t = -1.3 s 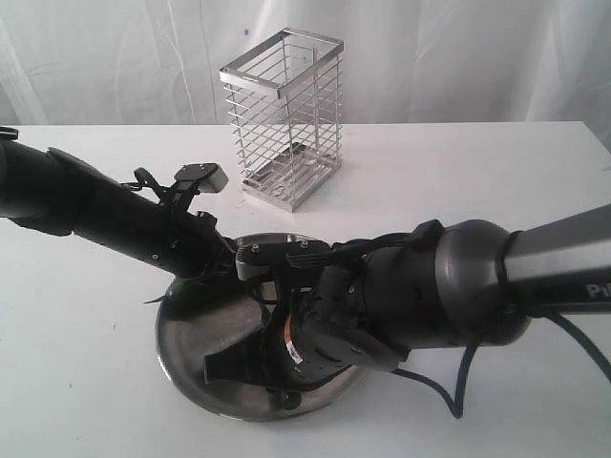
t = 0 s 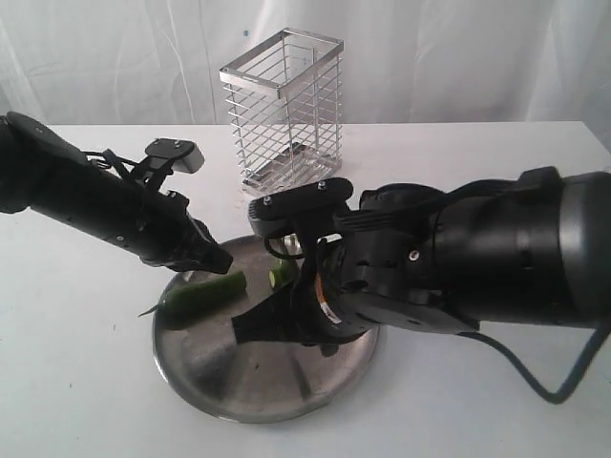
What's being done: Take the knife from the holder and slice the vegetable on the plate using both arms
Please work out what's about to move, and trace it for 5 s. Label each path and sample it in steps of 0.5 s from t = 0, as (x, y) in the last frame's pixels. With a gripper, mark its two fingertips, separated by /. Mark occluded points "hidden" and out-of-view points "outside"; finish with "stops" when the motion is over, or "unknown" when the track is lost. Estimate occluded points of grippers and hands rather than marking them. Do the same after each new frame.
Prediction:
black knife: (307, 291) (306, 302) (305, 312) (305, 323) stops
robot's left gripper: (229, 266)/(232, 266) (195, 216)/(197, 216) (147, 192)/(150, 192) (93, 179)/(96, 179) (47, 206)/(49, 208) (47, 210)/(49, 211) (47, 210)/(49, 212) (46, 209)/(48, 211) (31, 213)/(34, 215) outside outside
robot's right gripper: (301, 319)/(320, 314) (310, 327)/(329, 326) (301, 351)/(318, 350) (278, 313)/(316, 311) (372, 221)/(372, 221) (606, 184)/(606, 184) (579, 347)/(579, 347) (560, 382)/(560, 382) stops

